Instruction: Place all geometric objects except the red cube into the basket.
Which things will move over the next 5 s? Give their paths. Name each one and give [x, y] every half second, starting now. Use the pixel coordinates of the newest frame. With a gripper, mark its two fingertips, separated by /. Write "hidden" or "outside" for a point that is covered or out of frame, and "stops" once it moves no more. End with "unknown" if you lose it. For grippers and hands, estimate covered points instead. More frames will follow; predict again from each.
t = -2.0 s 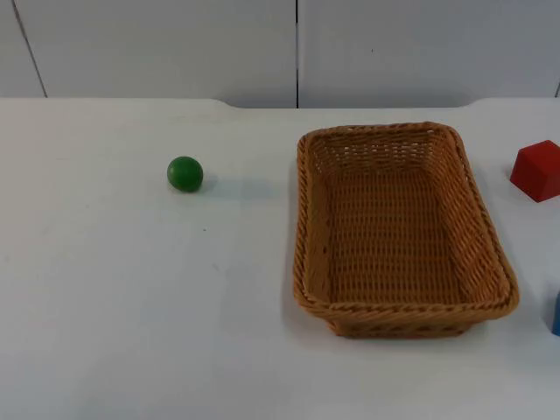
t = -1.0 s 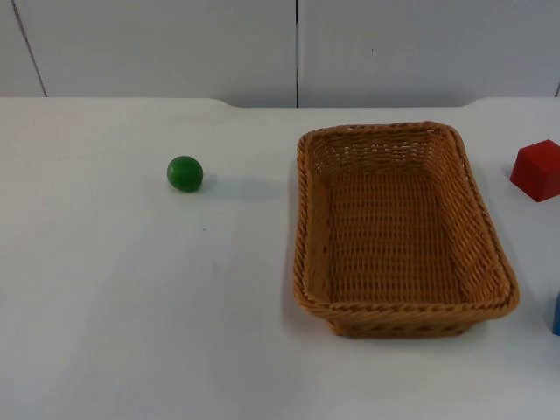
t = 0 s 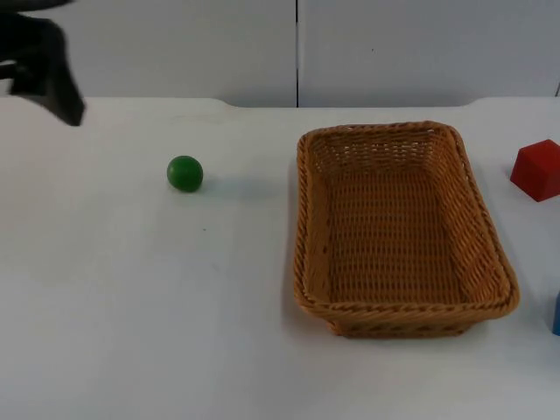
green ball: [185, 174] [185, 174] [185, 174] [187, 164] [202, 86] [344, 121] [379, 166] [381, 207] [382, 247] [365, 256] [344, 257]
left gripper: [0, 118]/[77, 125] [112, 134]/[191, 145] [152, 170]/[211, 180] [165, 175]/[203, 182] [179, 100]/[221, 108] [319, 129]/[360, 152] [340, 142]/[394, 179] [324, 144]/[395, 193] [308, 147]/[396, 208] [169, 191]/[224, 233] [0, 245]/[8, 261]

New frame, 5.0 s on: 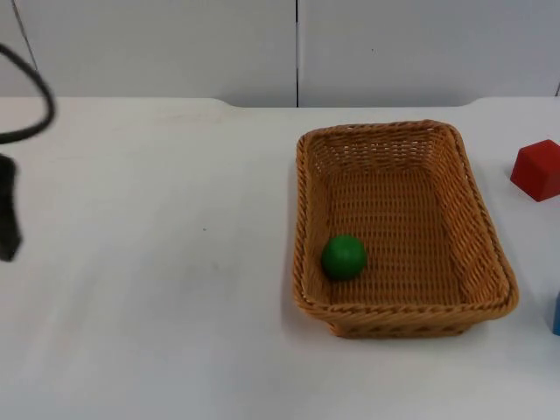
blue cube: [558, 315] [558, 315] [558, 315] [558, 315] hidden hidden hidden [500, 157] [407, 173] [394, 208] [391, 207]
right gripper: outside outside outside outside outside outside outside [487, 181]/[505, 151] [382, 197]/[417, 165] [368, 229]/[408, 198] outside

